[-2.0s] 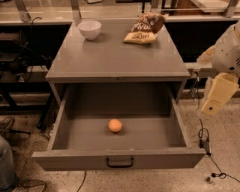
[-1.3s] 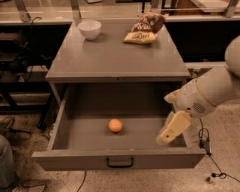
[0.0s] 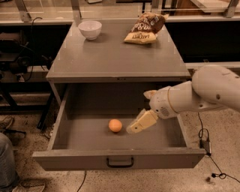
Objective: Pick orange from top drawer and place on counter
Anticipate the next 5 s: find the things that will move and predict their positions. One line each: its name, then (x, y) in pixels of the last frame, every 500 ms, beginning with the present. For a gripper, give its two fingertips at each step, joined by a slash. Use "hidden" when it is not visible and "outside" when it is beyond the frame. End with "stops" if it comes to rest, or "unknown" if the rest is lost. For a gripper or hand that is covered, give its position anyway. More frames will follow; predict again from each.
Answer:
orange: (116, 126) (116, 126) (116, 126) (116, 126) (116, 126) (116, 126) (116, 125) (117, 122) (119, 114) (124, 113) (129, 113)
robot gripper: (129, 131)/(144, 94) (119, 126)/(133, 91) (108, 126)/(124, 93) (106, 131)/(122, 100) (106, 134)/(123, 103) (107, 134)/(122, 108) (109, 130)/(118, 113) (111, 126)/(117, 114) (112, 119)/(118, 106) (118, 118)/(123, 105) (123, 118)/(128, 105)

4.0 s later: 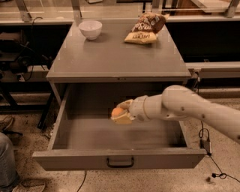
orange: (119, 114) (124, 113) (129, 113) (140, 100) (149, 80) (150, 65) (151, 50) (148, 49) (145, 51) (143, 51) (142, 51)
robot gripper: (112, 119)/(118, 106) (118, 118)/(123, 105) (123, 118)/(128, 105) (133, 105)/(139, 91) (142, 85)/(148, 71) (143, 69)/(150, 57) (144, 52)/(152, 44) (141, 51)/(149, 43) (139, 52)/(147, 45) (137, 53)/(146, 46) (135, 56)/(148, 45)

